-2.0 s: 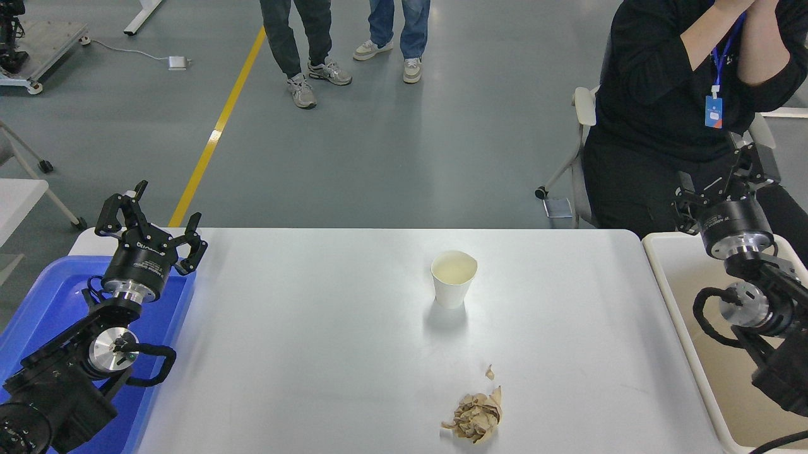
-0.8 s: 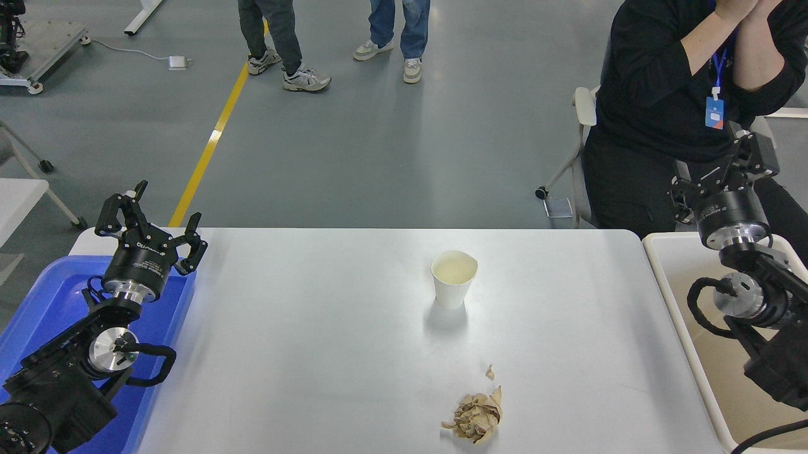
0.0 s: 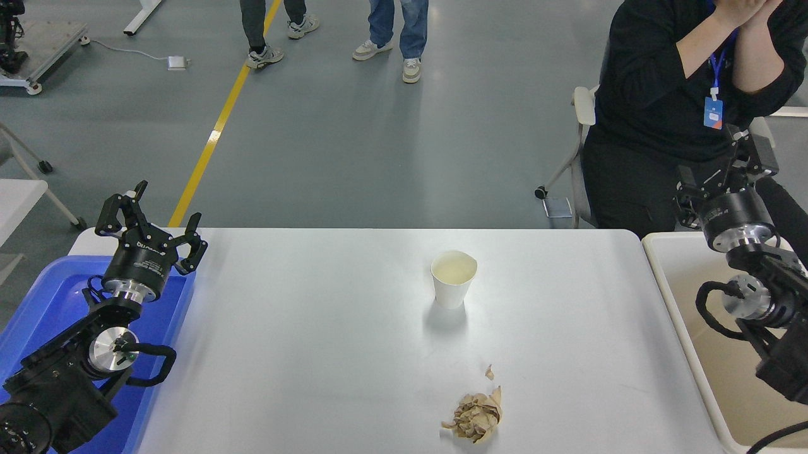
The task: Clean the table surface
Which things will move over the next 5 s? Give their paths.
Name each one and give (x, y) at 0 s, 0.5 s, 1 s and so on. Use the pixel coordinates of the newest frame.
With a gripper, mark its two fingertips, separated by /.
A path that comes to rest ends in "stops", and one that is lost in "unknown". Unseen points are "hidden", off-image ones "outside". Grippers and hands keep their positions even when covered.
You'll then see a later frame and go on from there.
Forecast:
robot's right gripper: (732, 123)/(687, 161) (609, 138)/(614, 176) (535, 153)/(566, 168) (461, 197)/(496, 185) (445, 251)/(474, 229) (467, 263)/(497, 242) (470, 250)/(503, 233) (459, 245)/(495, 231) (450, 266)/(485, 252) (452, 275)/(486, 261) (461, 285)/(481, 274)

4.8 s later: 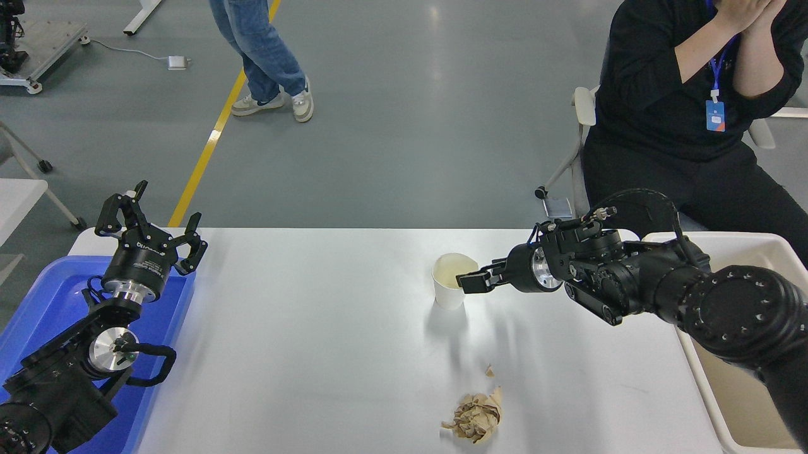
white paper cup: (454, 280) (452, 293) (449, 304) (445, 274) (449, 222) (531, 162) (694, 146) hidden hidden (776, 325) (744, 335)
robot's right gripper: (456, 285)/(486, 270) (467, 282)/(473, 280) (459, 301)/(459, 301) (460, 277)/(460, 277) (456, 219)/(456, 219) (545, 156)/(545, 156) (718, 148)/(718, 148) outside outside (787, 334)/(787, 334) (754, 340)/(754, 340)

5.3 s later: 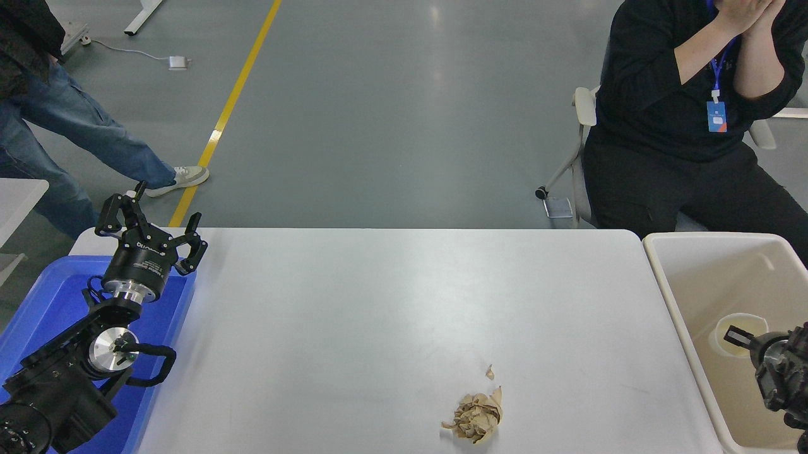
robot's right gripper: (748, 338)/(756, 341) (740, 308)/(791, 330) (759, 245)/outside outside outside/(786, 87) (799, 6)/(750, 65) (771, 90)/(718, 134) (719, 163)/(672, 198) (722, 166)/(677, 202) (733, 145)/(701, 188) (656, 108)/(668, 147)

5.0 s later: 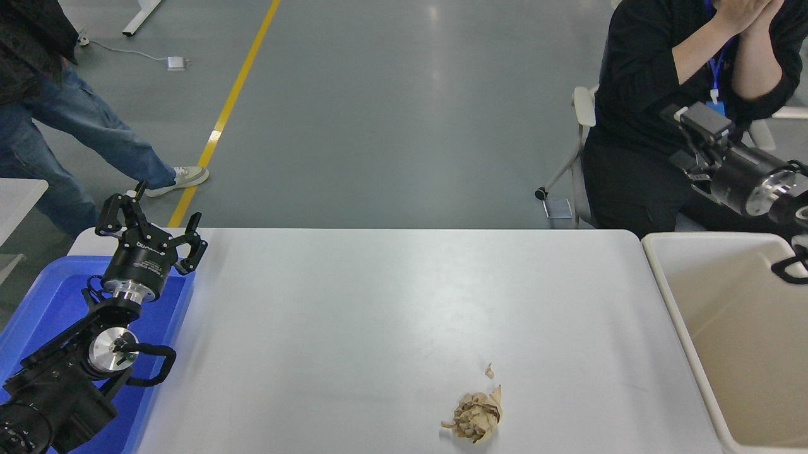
robot's right gripper: (654, 109)/(666, 146) (577, 136)/(615, 143) (495, 216)/(532, 198) (460, 325)/(487, 289) (484, 392)/(503, 348) (477, 419)/(496, 375) (468, 419)/(491, 378) (473, 426)/(497, 389) (468, 432)/(493, 396) (465, 437)/(491, 403) (474, 427)/(474, 427)

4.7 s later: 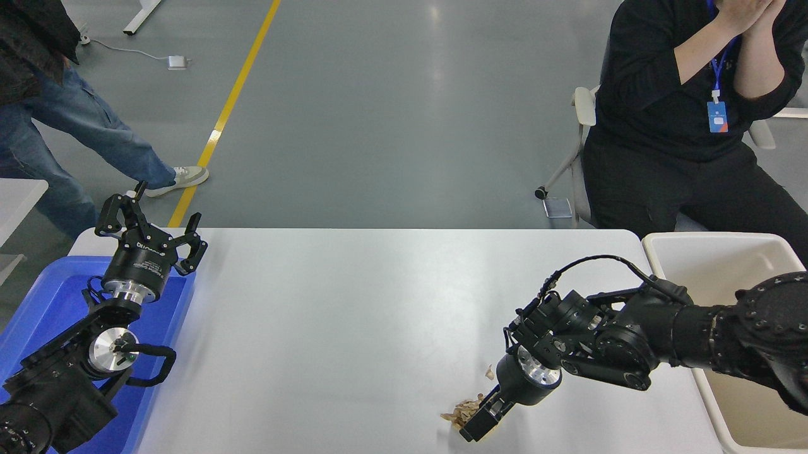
crumpled brown paper ball: (472, 416) (475, 405) (470, 374) (458, 304) (485, 198) (545, 91) (743, 69) hidden hidden hidden (778, 315)
robot's right gripper: (464, 441)/(486, 412) (477, 421)/(477, 421) (466, 386)/(466, 386) (449, 310)/(449, 310) (447, 219)/(447, 219) (545, 84)/(545, 84) (748, 63)/(748, 63) outside outside outside (783, 312)/(783, 312)

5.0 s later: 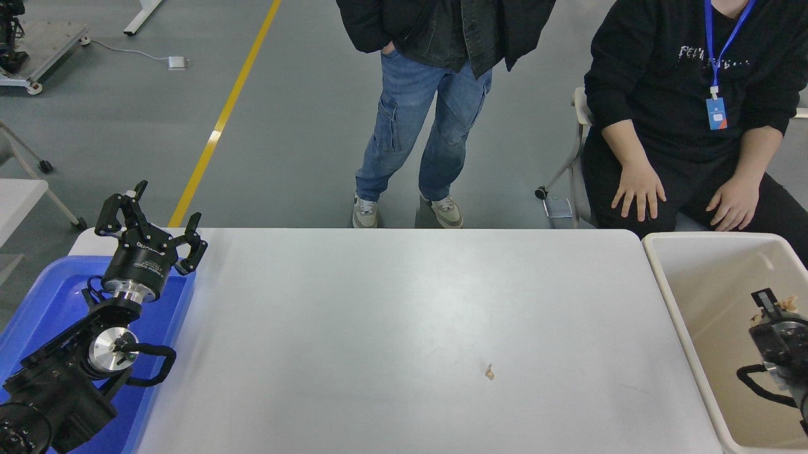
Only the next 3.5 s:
crumpled brown paper ball: (775, 317) (758, 318) (746, 319) hidden hidden hidden hidden hidden
robot's right gripper: (779, 313)/(779, 313) (750, 318)/(750, 318) (739, 305)/(755, 333) (740, 298)/(766, 342) (737, 274)/(754, 320) (746, 137)/(738, 188) (723, 1)/(686, 62) (741, 20)/(687, 72)

